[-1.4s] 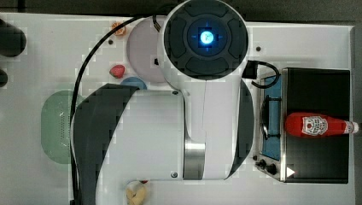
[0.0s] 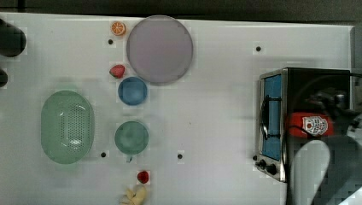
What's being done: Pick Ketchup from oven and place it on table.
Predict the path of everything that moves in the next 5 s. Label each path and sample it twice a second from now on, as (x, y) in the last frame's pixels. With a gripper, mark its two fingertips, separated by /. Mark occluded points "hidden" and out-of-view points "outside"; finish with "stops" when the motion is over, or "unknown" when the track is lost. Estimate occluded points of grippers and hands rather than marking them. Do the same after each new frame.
red ketchup bottle: (319, 125) (319, 125) (320, 125) (320, 127) (231, 78) (181, 68) (196, 89) hidden hidden hidden hidden
gripper: (338, 140)/(331, 104) (326, 141)/(326, 111) (316, 143)/(317, 116) (316, 138)/(315, 117) (266, 79)/(256, 55) (160, 96)/(144, 81) (191, 124)/(181, 110) (204, 124)/(191, 105) (204, 122)/(191, 101) (199, 95)/(177, 64) (217, 119)/(195, 84)

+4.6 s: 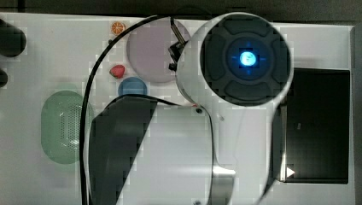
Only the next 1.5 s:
gripper: (204, 99)/(182, 65) (219, 120)/(197, 85) (213, 114)/(191, 79) (216, 122)/(194, 89)

